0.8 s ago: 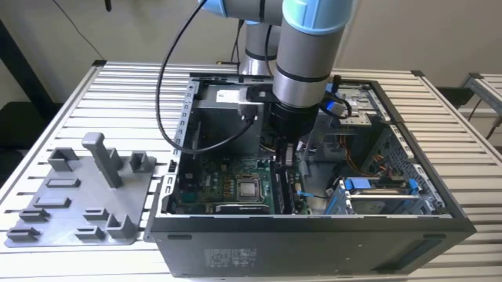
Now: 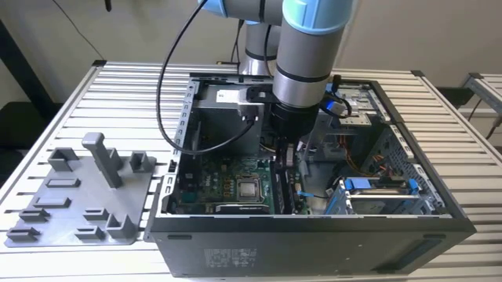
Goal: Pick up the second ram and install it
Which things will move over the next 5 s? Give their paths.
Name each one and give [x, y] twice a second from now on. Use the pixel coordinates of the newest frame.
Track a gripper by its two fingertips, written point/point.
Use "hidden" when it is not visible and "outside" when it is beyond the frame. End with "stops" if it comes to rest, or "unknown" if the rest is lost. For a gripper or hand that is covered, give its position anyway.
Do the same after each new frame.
gripper: [281, 170]/[281, 171] [281, 175]/[281, 175] [282, 178]/[282, 179] [282, 181]/[282, 181] [282, 182]/[282, 183] [281, 185]/[281, 185] [281, 187]/[281, 187] [281, 185]/[281, 185] [282, 180]/[282, 180] [283, 175]/[283, 175] [284, 171]/[284, 171]

